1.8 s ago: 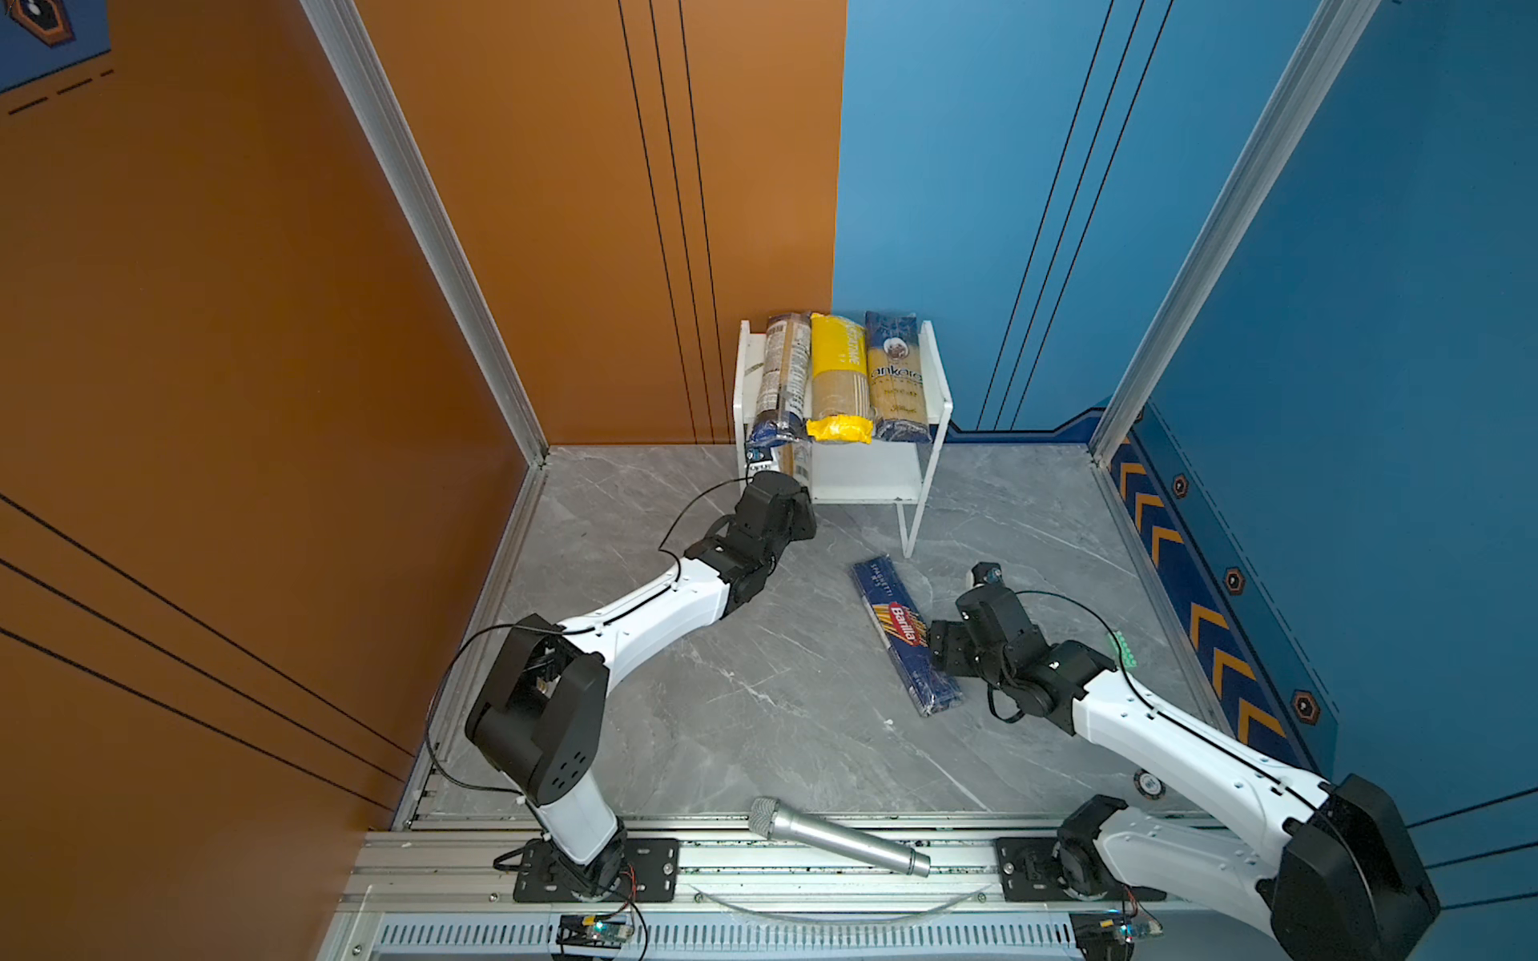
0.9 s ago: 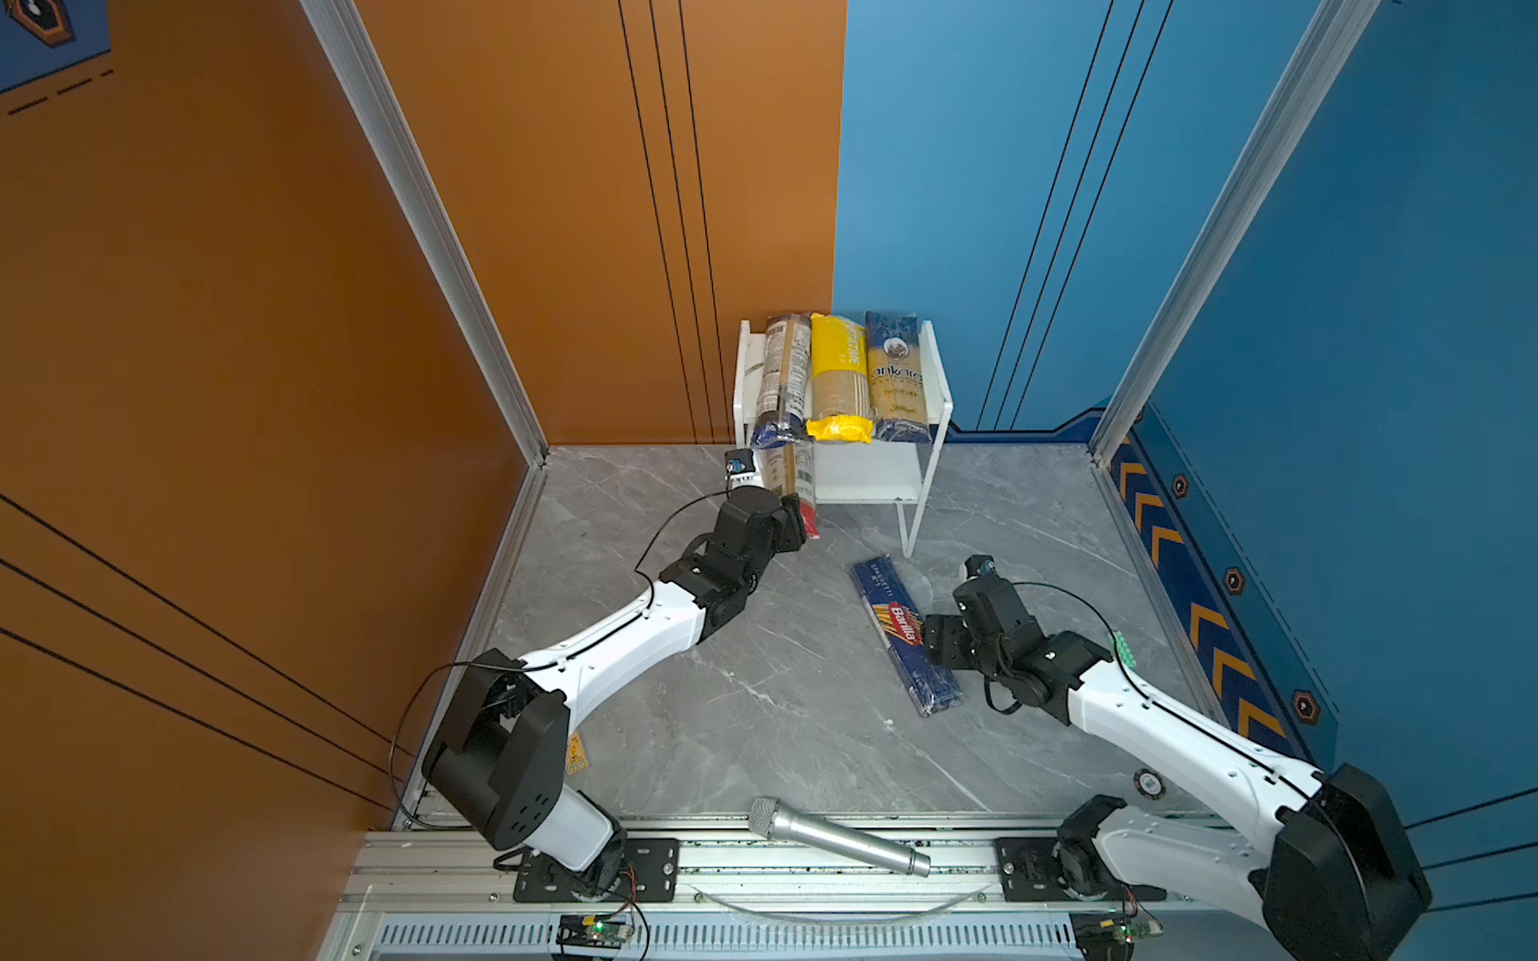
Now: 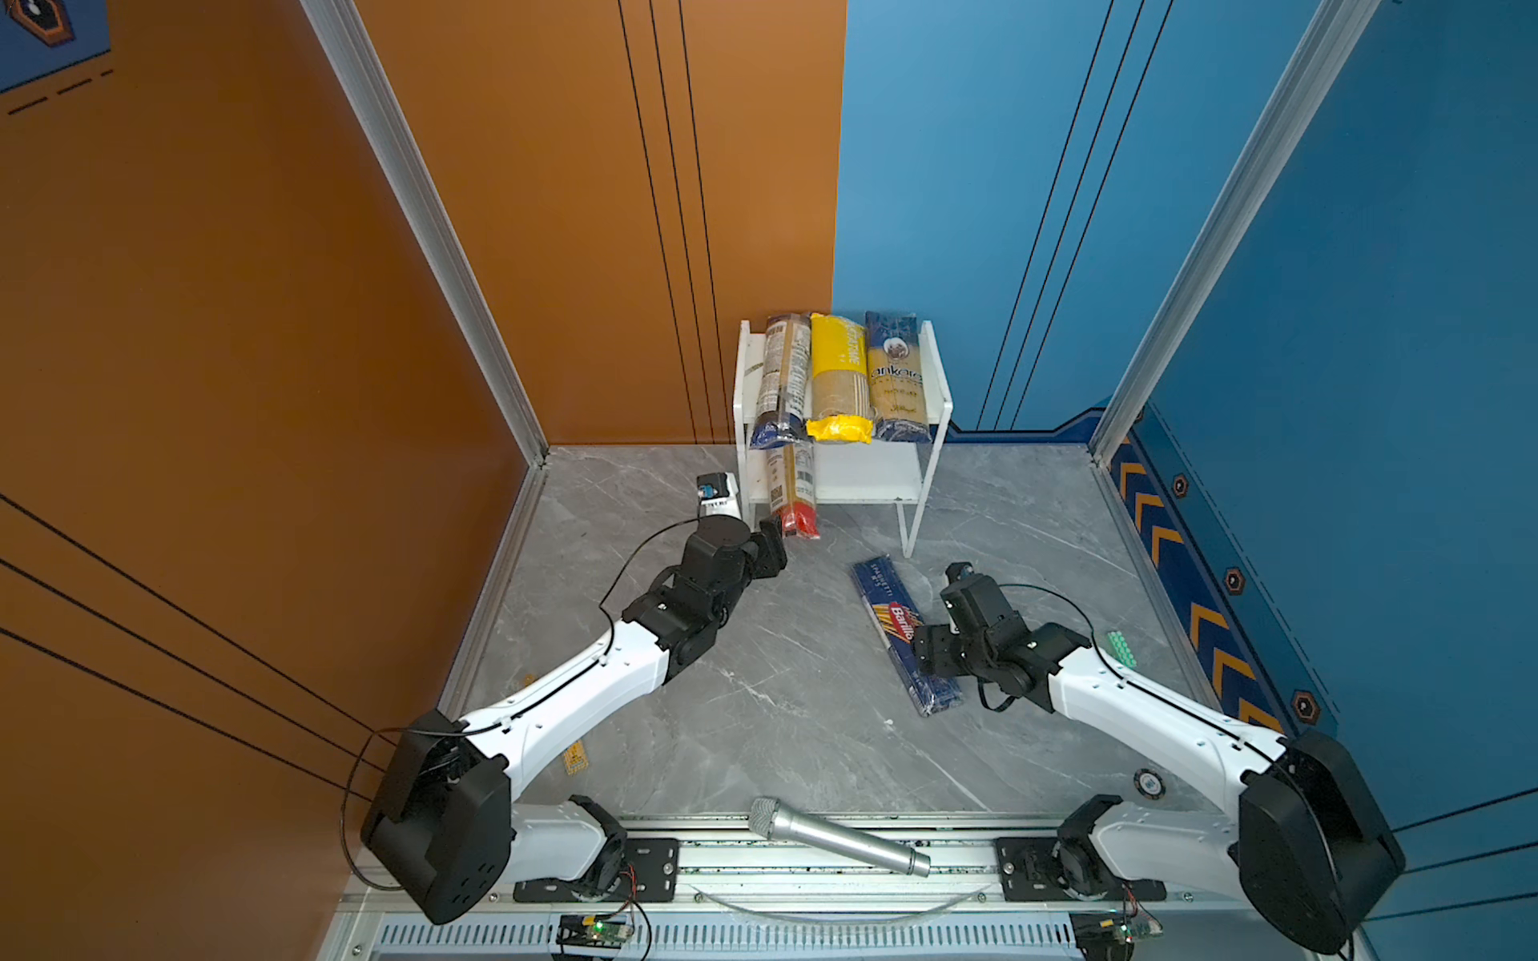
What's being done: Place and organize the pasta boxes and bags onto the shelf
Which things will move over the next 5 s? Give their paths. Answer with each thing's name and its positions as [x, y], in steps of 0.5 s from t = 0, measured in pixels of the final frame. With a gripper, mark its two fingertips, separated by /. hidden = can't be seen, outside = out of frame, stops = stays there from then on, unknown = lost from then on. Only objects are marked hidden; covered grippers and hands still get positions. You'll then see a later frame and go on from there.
blue Barilla spaghetti pack: [906, 637] [906, 637] [906, 637] [898, 633] [895, 633] [897, 634] [905, 631] [910, 617] [917, 595] [912, 573] [895, 548]
robot's left gripper: [738, 524]/[779, 518] [720, 554]/[779, 548] [710, 574]/[768, 568] [702, 586]/[759, 581] stops
robot's right gripper: [916, 646]/[968, 640] [906, 656]/[957, 647] [895, 667]/[945, 656] [894, 682]/[940, 669] [893, 681]/[922, 673] [899, 679]/[921, 674] [911, 680]/[932, 676] [910, 664]/[931, 661] [914, 649]/[936, 649] [908, 629]/[931, 629] [889, 605]/[912, 604]

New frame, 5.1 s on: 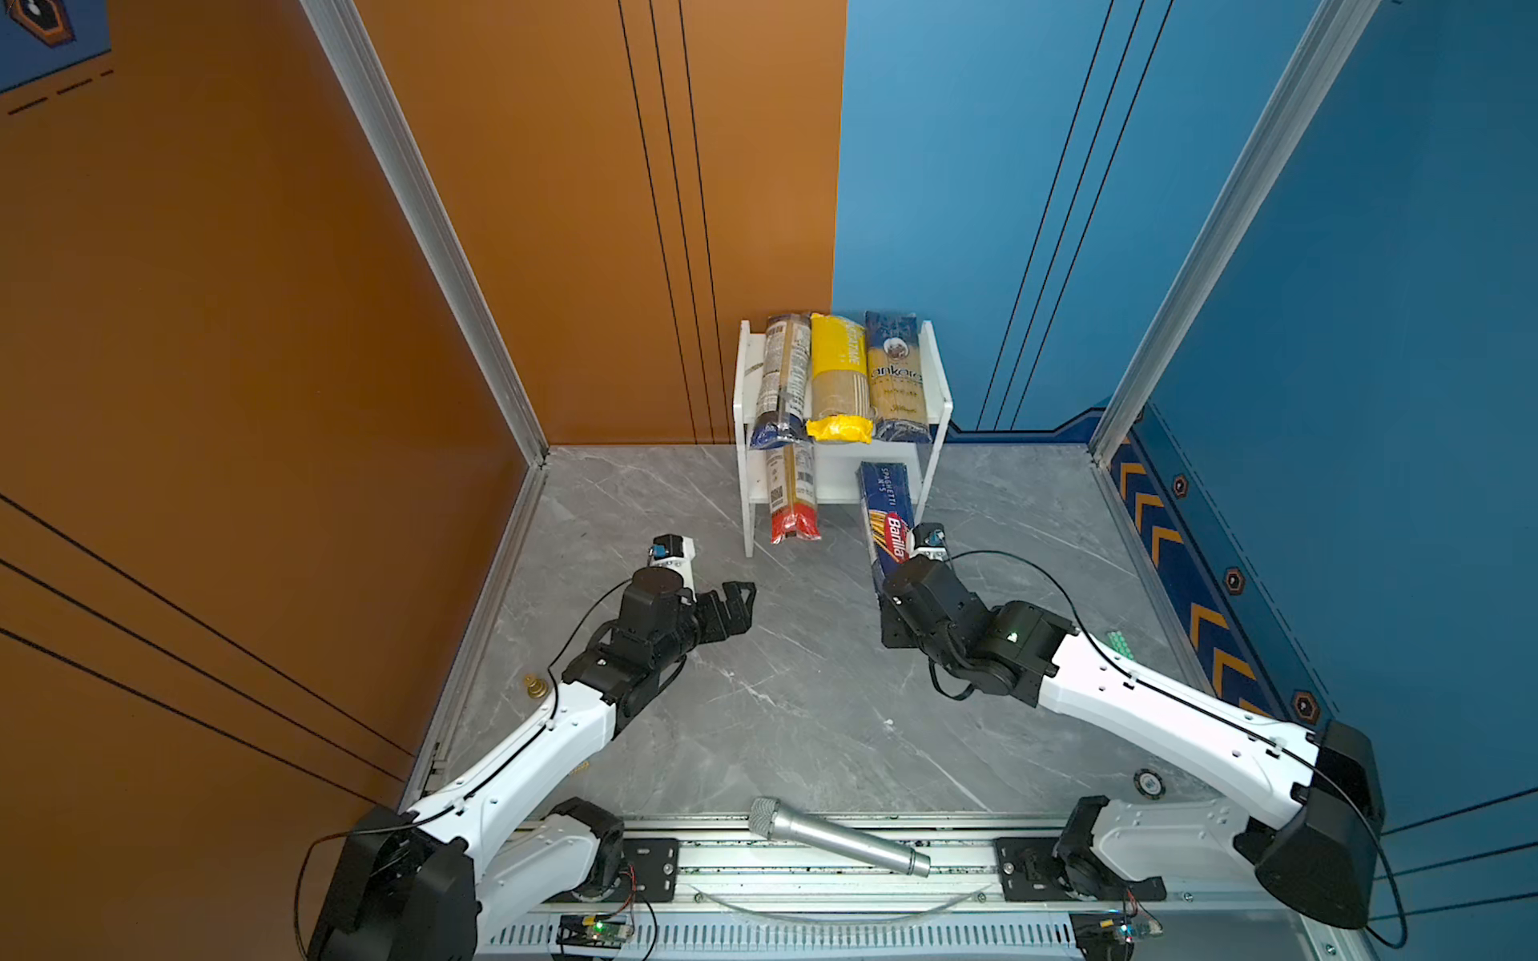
blue Barilla spaghetti pack: [892, 543] [894, 529] [884, 509] [882, 498] [877, 495] [873, 490] [868, 484] [867, 481] stops
robot's right gripper: [887, 599]/[910, 598] [885, 582]/[907, 583] [873, 561]/[894, 562] [872, 546]/[893, 547] [869, 544]/[889, 545] [864, 537]/[884, 538] [862, 521]/[882, 523] [860, 524]/[880, 526] [858, 515]/[877, 517] stops

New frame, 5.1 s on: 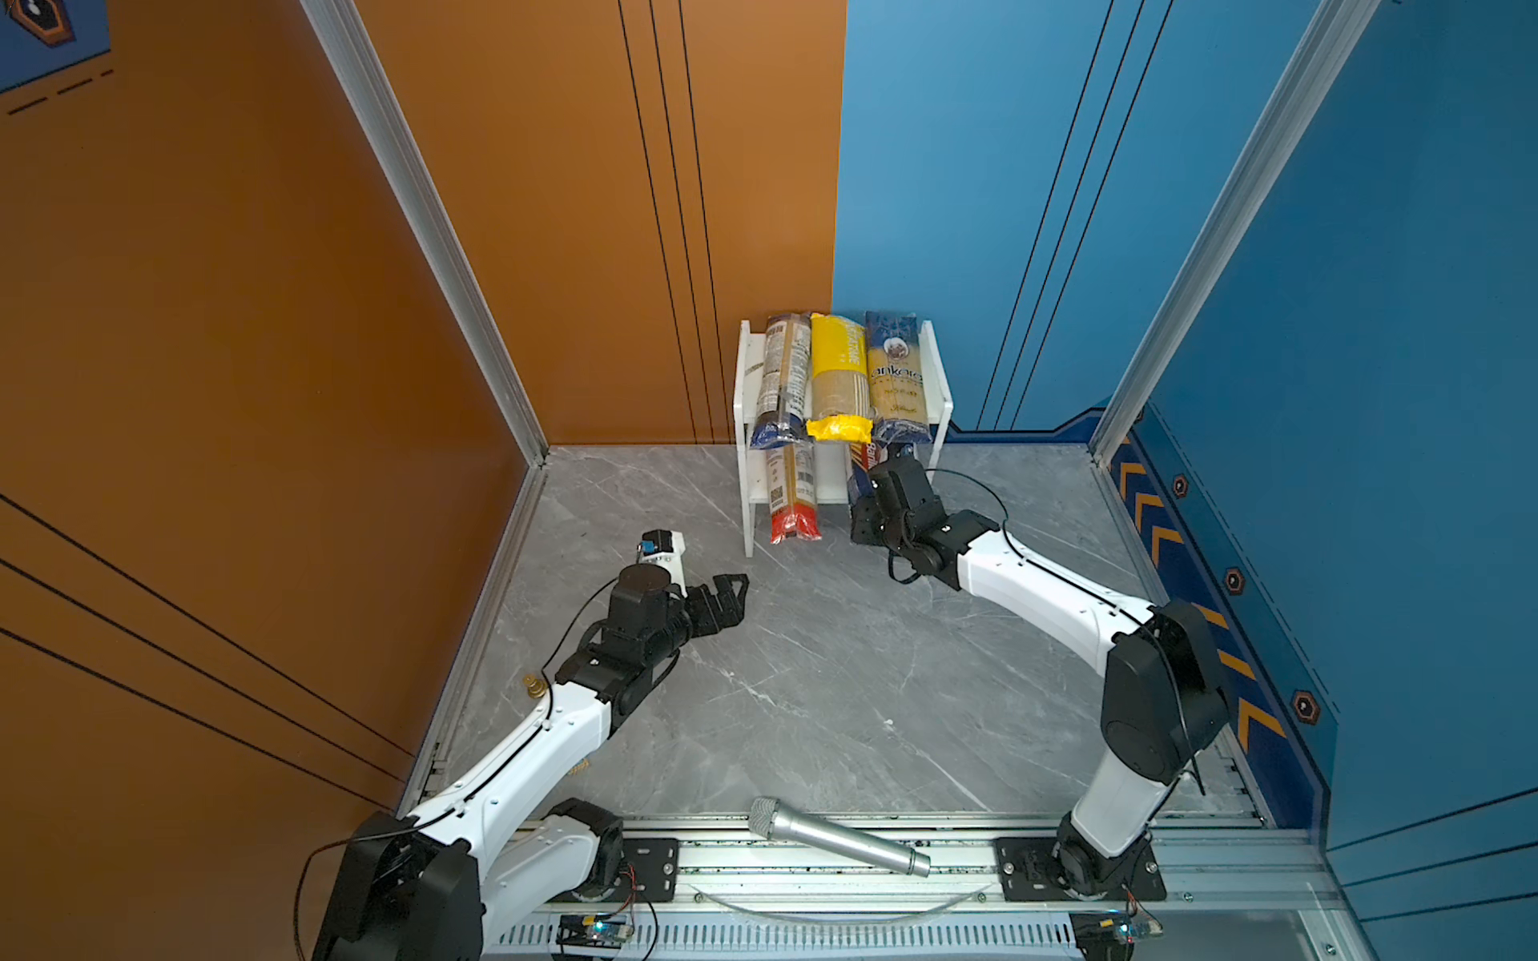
robot's right gripper: [858, 508]/[877, 510] [859, 507]/[878, 508] [860, 506]/[879, 507] [854, 494]/[885, 497] [852, 493]/[886, 496] [858, 492]/[895, 495] [862, 506]/[900, 508] [860, 513]/[899, 512] [863, 532]/[901, 528] [899, 541]/[937, 535] [957, 547]/[998, 540]

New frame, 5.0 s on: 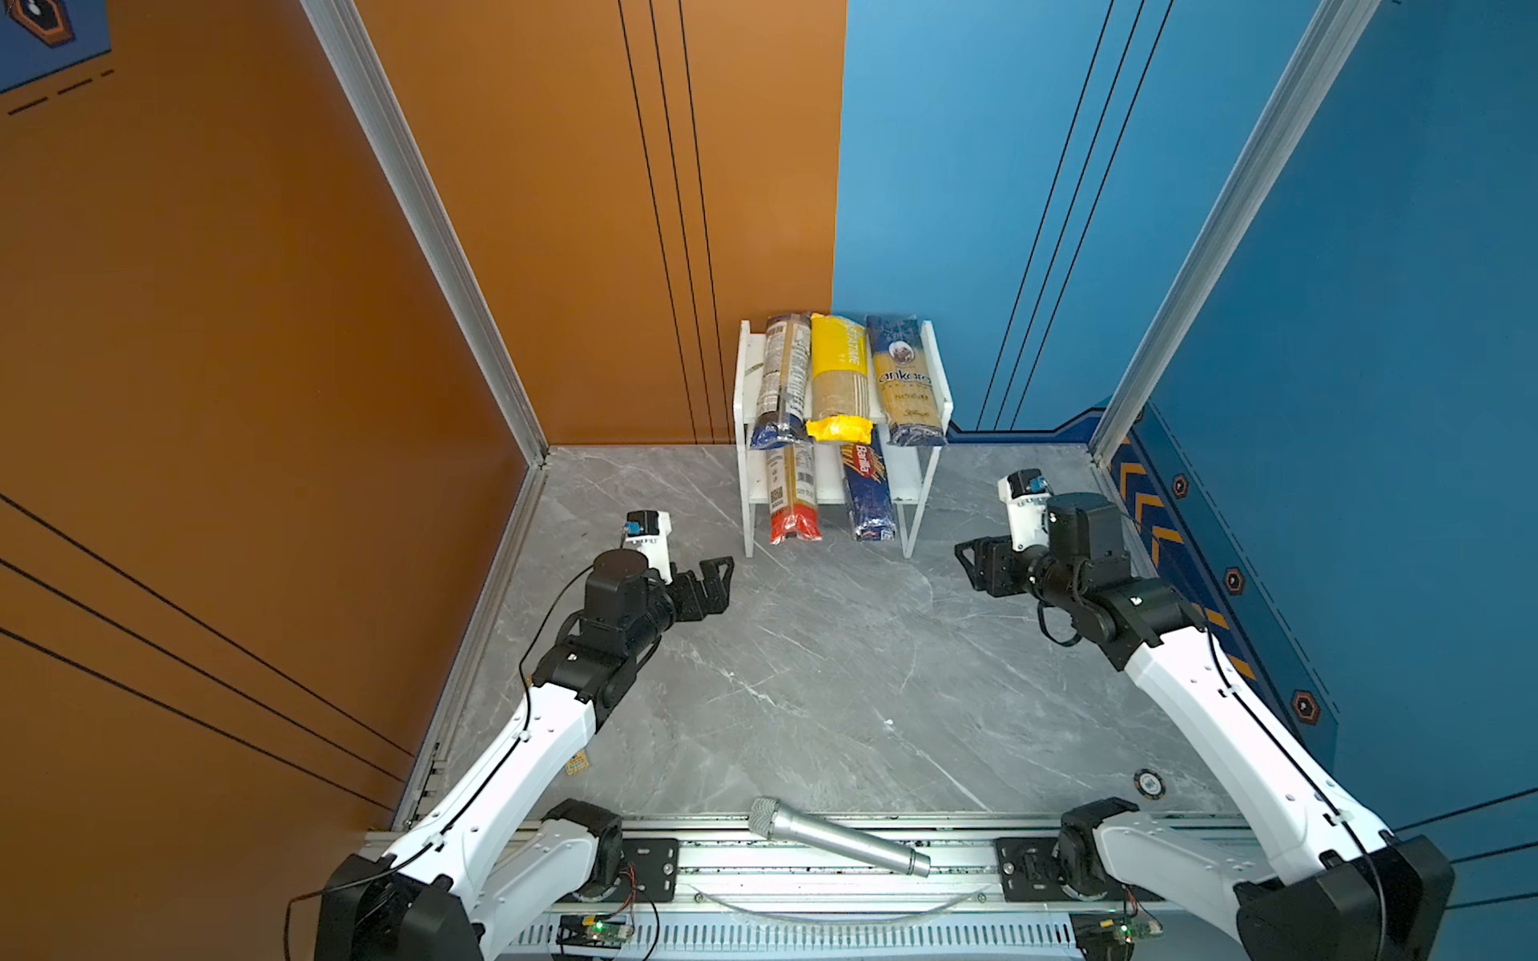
robot's left gripper: [677, 566]/[731, 562] [650, 551]/[708, 551] [604, 569]/[663, 565] stops
robot's right gripper: [961, 549]/[1001, 543] [994, 568]/[1034, 568] [1004, 568]/[1045, 570] [1011, 571]/[1052, 574] [1008, 577]/[1048, 580] [1009, 584]/[1050, 588] [1002, 566]/[1057, 572] stops

